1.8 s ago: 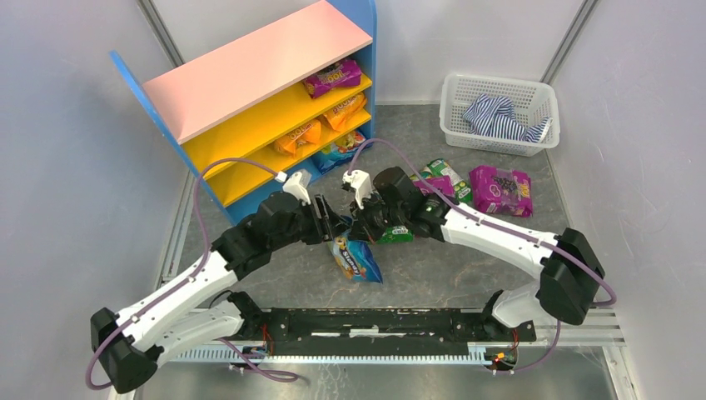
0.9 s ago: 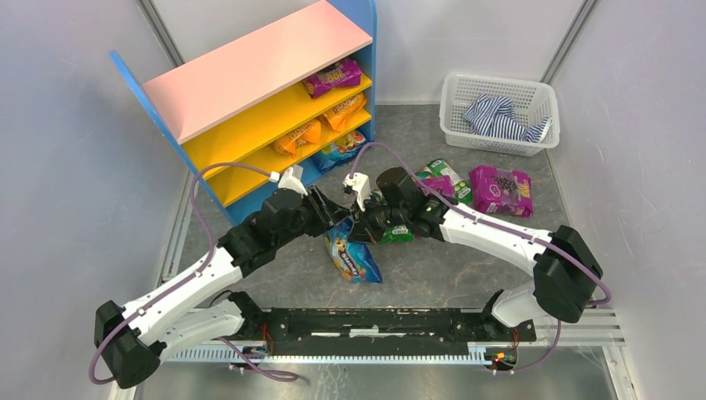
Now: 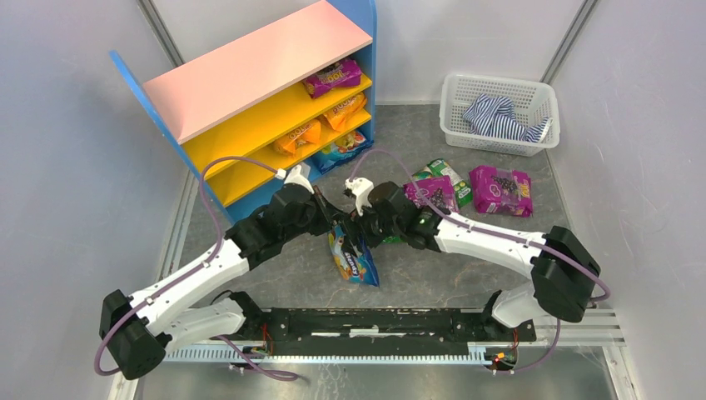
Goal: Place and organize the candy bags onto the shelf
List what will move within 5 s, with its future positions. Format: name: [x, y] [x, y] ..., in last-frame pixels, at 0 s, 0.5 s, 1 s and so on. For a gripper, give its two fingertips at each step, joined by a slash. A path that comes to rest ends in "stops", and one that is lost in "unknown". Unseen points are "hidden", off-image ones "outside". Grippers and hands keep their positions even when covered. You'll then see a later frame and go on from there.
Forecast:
blue candy bag: [353, 253] [353, 249] [342, 239] [315, 219] [304, 206] [294, 191] [285, 180] [282, 185] [282, 189] [281, 182] [283, 177]
robot's left gripper: [346, 215]/[346, 215] [342, 214]/[342, 214] [286, 198]/[314, 198] [254, 216]/[282, 217] [246, 217]/[274, 218] [242, 218]/[270, 220] [238, 218]/[266, 220] stops
robot's right gripper: [343, 248]/[361, 232] [350, 252]/[359, 246] [338, 248]/[344, 245] [310, 222]/[315, 222] [294, 203]/[298, 205] [285, 183]/[288, 186] [280, 169]/[284, 172] [277, 184]/[289, 192] [275, 203]/[280, 206] [270, 190]/[270, 190] [274, 179]/[280, 183]

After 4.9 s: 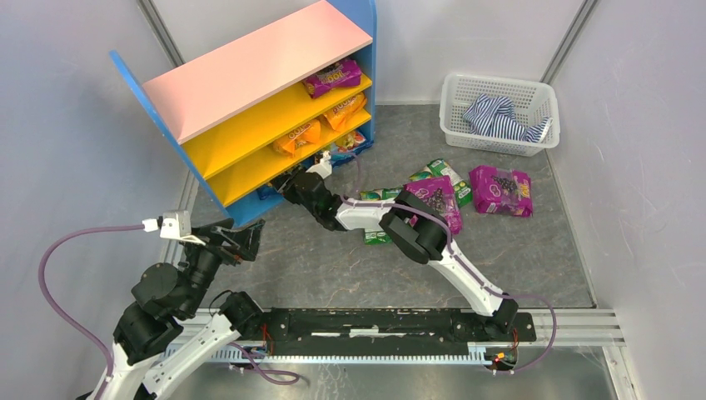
robot's left gripper: [233, 218]/[261, 219] [233, 218]/[261, 219] [233, 218]/[261, 219] [233, 218]/[262, 218] [240, 218]/[268, 219] [248, 218]/[277, 220] stops
robot's right gripper: [274, 179]/[279, 183] [285, 190]/[297, 195] [288, 180]/[289, 181] [298, 196]/[319, 197] [353, 212]/[381, 200] [431, 198]/[463, 195] [467, 167]/[498, 162] [469, 183]/[495, 172] [477, 198]/[501, 187] [482, 195]/[497, 187] [474, 180]/[484, 176]

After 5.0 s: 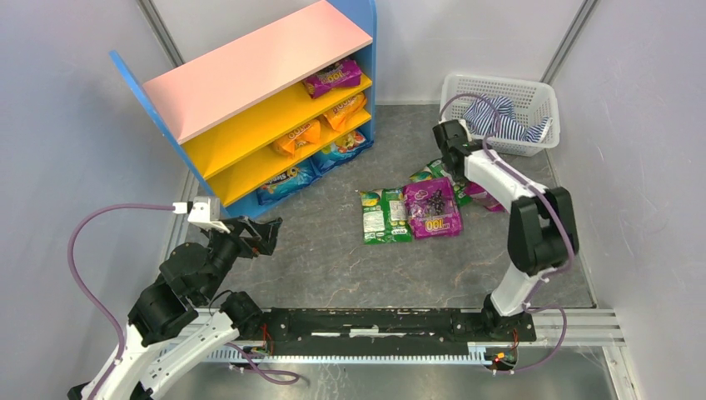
purple candy bag: [491, 187] [434, 152] [360, 189] [356, 231] [355, 233] [353, 234] [352, 236] [350, 239] [349, 224] [305, 172] [277, 137]
robot's left gripper: [249, 216]/[279, 217] [247, 217]/[277, 218] [246, 217]/[276, 218] [297, 232]/[325, 231] [314, 257]/[334, 254] [317, 254]/[333, 251] [313, 250]/[330, 247] [299, 232]/[326, 227] [259, 220]/[287, 215] [232, 230]/[257, 224] [230, 231]/[254, 225]
robot's right gripper: [472, 179]/[482, 176] [435, 150]/[441, 150] [371, 179]/[372, 180] [362, 223]/[366, 226] [351, 229]/[366, 226] [351, 246]/[365, 240] [349, 240]/[361, 237] [352, 244]/[357, 246] [349, 230]/[354, 233] [306, 177]/[311, 179] [270, 140]/[276, 144]

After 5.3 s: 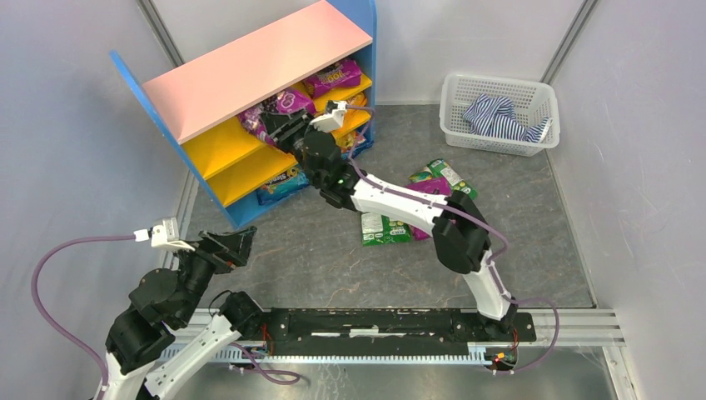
purple candy bag: [277, 115] [278, 113] [279, 111] [282, 108] [284, 105] stops
robot's right gripper: [263, 114]/[270, 119] [257, 113]/[279, 126] [257, 142]/[278, 149] [254, 128]/[261, 130] [260, 117]/[267, 119] [261, 132]/[280, 134] [356, 186]/[387, 179] [430, 219]/[458, 228] [434, 219]/[455, 235] [430, 218]/[446, 233] [432, 213]/[436, 217]

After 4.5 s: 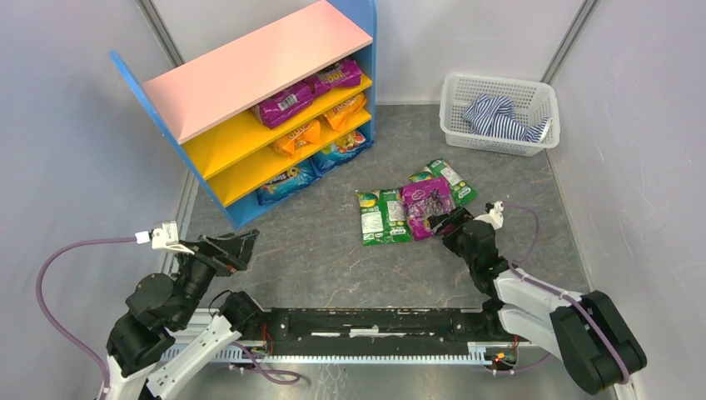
purple candy bag: [430, 209] [426, 203] [412, 195] [334, 204] [269, 194] [245, 163] [232, 142] [228, 134] stops
green candy bag: [384, 217] [382, 217] [376, 223] stops
robot's right gripper: [430, 218]/[445, 232] [432, 213]/[436, 216] [419, 203]/[419, 203] [346, 208]/[346, 208] [271, 187]/[271, 187] [249, 161]/[249, 161] [242, 143]/[242, 143] [231, 134]/[231, 134] [227, 131]/[232, 132] [229, 158]/[250, 152] [333, 206]/[356, 191]

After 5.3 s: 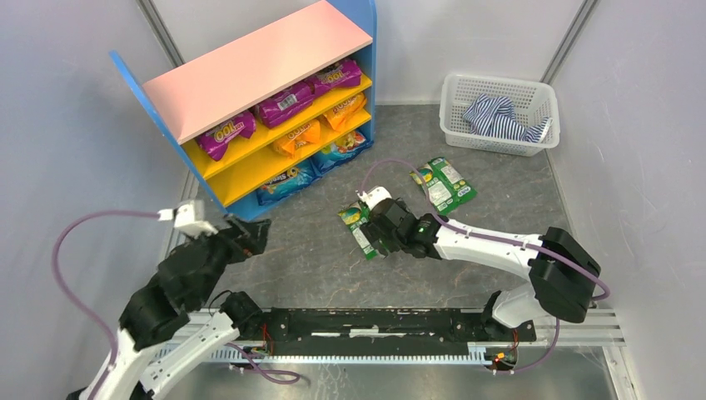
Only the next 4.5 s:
green candy bag: [373, 225] [373, 225] [373, 225] [372, 225] [369, 226] [365, 228] [357, 233] [349, 237] [344, 238] hidden
robot's left gripper: [240, 227]/[267, 220] [302, 226]/[329, 224] [328, 239]/[355, 236] [346, 233]/[368, 228] [352, 238]/[368, 231] [355, 240]/[357, 239] [348, 236]/[348, 236] [342, 231]/[342, 231] [336, 233]/[336, 233] [336, 233]/[336, 233]
robot's right gripper: [380, 244]/[401, 228] [384, 241]/[408, 226] [387, 238]/[409, 226] [386, 239]/[406, 231] [380, 233]/[395, 228] [377, 238]/[391, 232] [371, 253]/[387, 233] [356, 264]/[365, 236] [348, 253]/[357, 227] [334, 246]/[340, 228]

